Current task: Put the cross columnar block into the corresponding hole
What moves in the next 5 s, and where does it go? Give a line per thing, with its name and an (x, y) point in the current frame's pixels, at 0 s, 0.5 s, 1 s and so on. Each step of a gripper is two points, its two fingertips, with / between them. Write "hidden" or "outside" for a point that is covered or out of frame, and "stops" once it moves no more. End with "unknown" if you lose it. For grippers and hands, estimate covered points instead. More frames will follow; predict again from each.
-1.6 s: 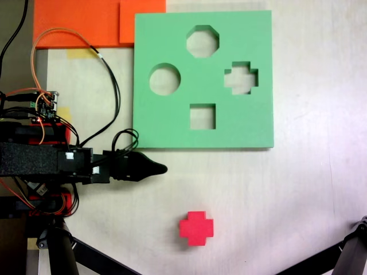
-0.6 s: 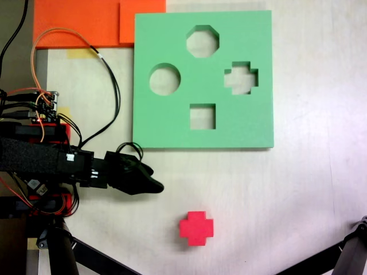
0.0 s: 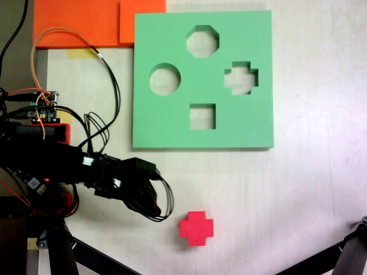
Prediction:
red cross-shaped block: (197, 229) (197, 229) (197, 229) (197, 229) (198, 228) (195, 228) (202, 182) (226, 102) (236, 86) (239, 73) (239, 72)
black robot gripper: (159, 214)/(159, 179) (171, 240)/(175, 194) (183, 265)/(190, 209) (192, 270)/(198, 214) (199, 251)/(201, 214) (194, 245)/(197, 214) (196, 198)/(203, 163) (220, 121)/(224, 85) (229, 105)/(231, 69) (231, 92)/(234, 58) (231, 91)/(233, 57)

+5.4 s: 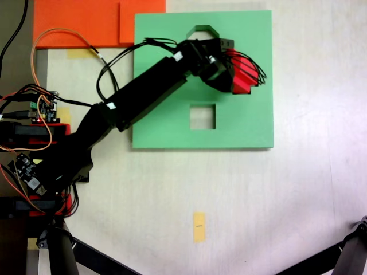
red cross-shaped block: (239, 72) (227, 70) (231, 72) (235, 71) (240, 70) (242, 70) (243, 70) (240, 73) (240, 73) (245, 70) (243, 69)
black robot gripper: (231, 91)/(233, 56) (219, 91)/(222, 55) (222, 93)/(228, 57) (234, 90)/(233, 55) (246, 87)/(238, 53) (250, 86)/(239, 53) (251, 86)/(239, 53) (250, 89)/(237, 56) (250, 89)/(237, 56) (255, 85)/(241, 52) (250, 84)/(238, 51)

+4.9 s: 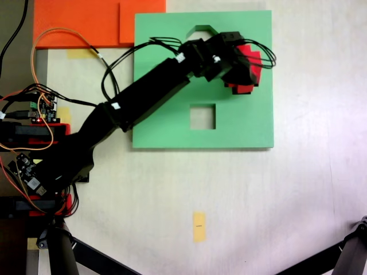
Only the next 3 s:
black robot gripper: (253, 84)/(239, 50) (240, 88)/(233, 53) (239, 91)/(237, 57) (239, 94)/(239, 59) (229, 109)/(235, 58) (221, 107)/(197, 81) (214, 179)/(195, 162)

